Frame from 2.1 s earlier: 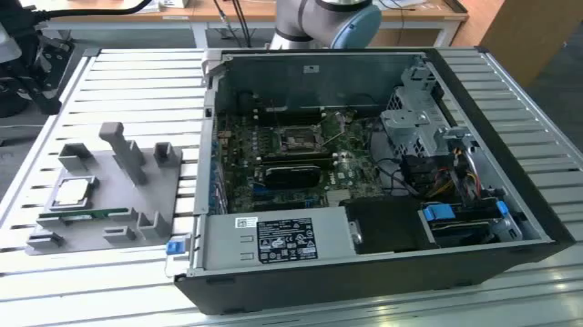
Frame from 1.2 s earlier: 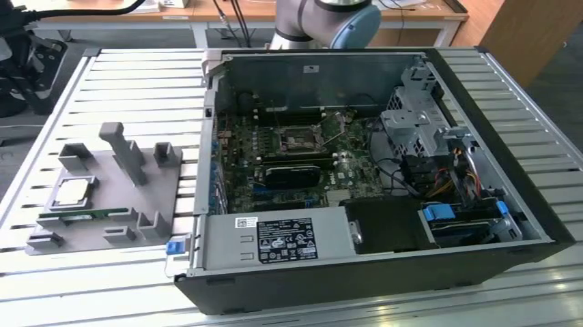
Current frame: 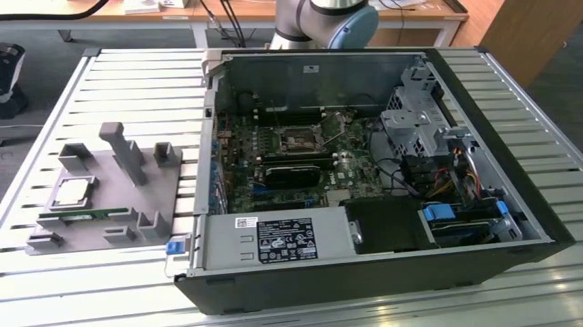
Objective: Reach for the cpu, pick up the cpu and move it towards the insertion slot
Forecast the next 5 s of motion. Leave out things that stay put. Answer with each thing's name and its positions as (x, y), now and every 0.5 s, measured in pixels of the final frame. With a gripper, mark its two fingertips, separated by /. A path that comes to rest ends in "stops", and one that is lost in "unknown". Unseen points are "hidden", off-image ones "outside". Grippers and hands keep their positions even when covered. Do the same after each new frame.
gripper: (14, 110)/(13, 110) (19, 114)/(13, 114) (32, 118)/(8, 119) (41, 120)/(3, 122) (48, 120)/outside (50, 127)/outside (52, 135)/(0, 138) (55, 139)/(4, 142) (58, 144)/(8, 147) (62, 148)/(12, 151) (64, 153)/(15, 156)

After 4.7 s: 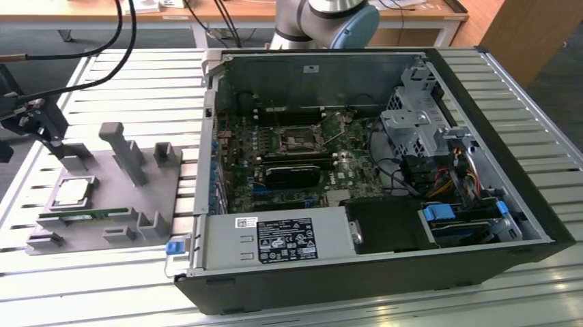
gripper: (63, 150)/(13, 153) (65, 155)/(17, 158) (68, 160)/(20, 163) (71, 164)/(24, 167) (74, 167)/(27, 170) (76, 171)/(31, 174) (79, 174)/(34, 177) (82, 177)/(38, 180) (85, 180)/(41, 184) (88, 182)/(45, 186) (90, 185)/(48, 188)

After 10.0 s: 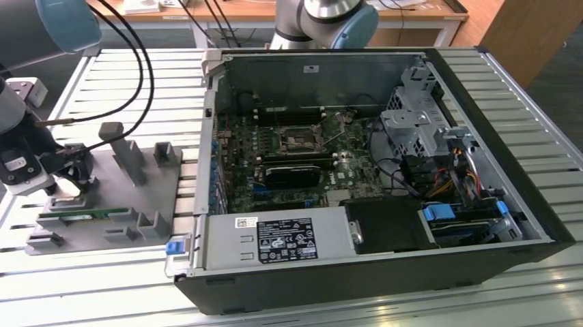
silver square CPU chip: (67, 186) (66, 184) (64, 183) (64, 183) (64, 182) (63, 181) (63, 181) (62, 180) stops

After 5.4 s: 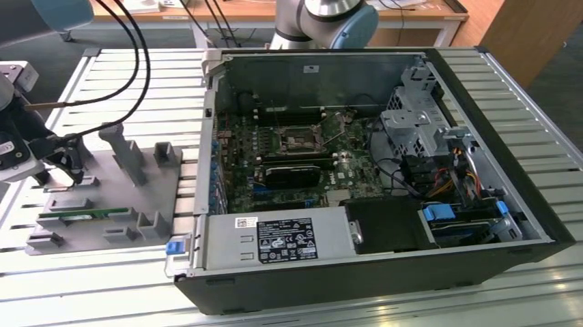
silver square CPU chip: (58, 176) (57, 175) (55, 173) (54, 171) (52, 170) (51, 168) (50, 166) (47, 163) (45, 161) (42, 158) (41, 156)
gripper: (81, 176)/(52, 178) (80, 175)/(51, 177) (79, 173)/(49, 175) (78, 172)/(48, 174) (77, 170)/(47, 172) (75, 168)/(45, 170) (73, 166)/(43, 167) (71, 163)/(40, 165) (69, 161)/(38, 163) (67, 159)/(36, 160) (65, 156)/(34, 158)

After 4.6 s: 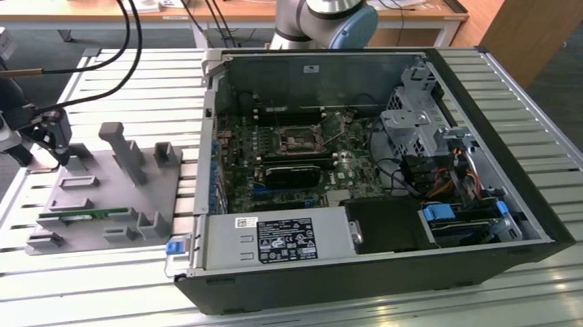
silver square CPU chip: (42, 157) (41, 156) (39, 154) (38, 153) (37, 152) (36, 151) (34, 149) (30, 145) (26, 140) (21, 134) (13, 124)
gripper: (67, 158)/(35, 160) (65, 156)/(34, 158) (64, 154)/(32, 156) (63, 153)/(31, 155) (62, 152)/(30, 153) (61, 150)/(29, 152) (60, 148)/(27, 150) (57, 145)/(24, 146) (53, 140)/(20, 141) (48, 132)/(13, 133) (41, 122)/(5, 124)

